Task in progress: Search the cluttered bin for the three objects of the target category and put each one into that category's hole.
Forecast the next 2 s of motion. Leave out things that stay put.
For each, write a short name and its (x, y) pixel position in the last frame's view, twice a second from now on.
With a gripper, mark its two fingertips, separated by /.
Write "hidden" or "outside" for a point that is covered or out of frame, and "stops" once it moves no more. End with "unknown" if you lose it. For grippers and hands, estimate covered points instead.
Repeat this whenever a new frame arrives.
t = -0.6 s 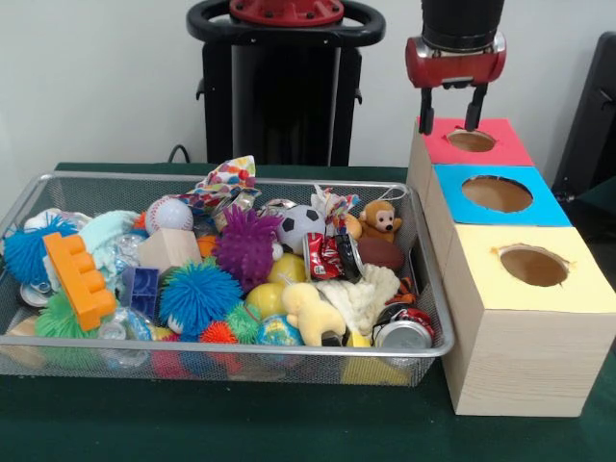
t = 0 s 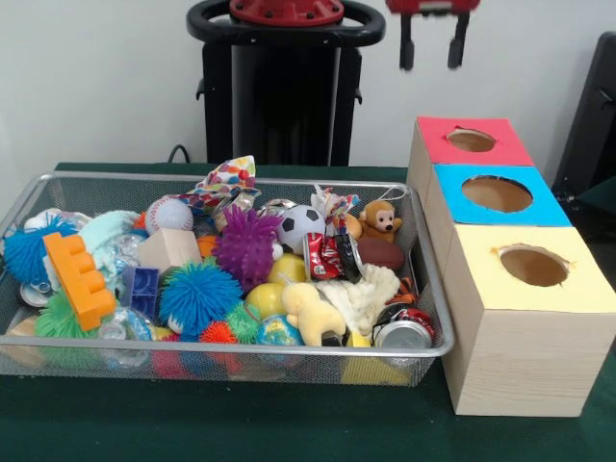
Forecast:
gripper: (442, 57)/(408, 60) (427, 6)/(393, 8) (402, 17)/(371, 18) (391, 36)/(361, 37) (383, 58)/(355, 59)

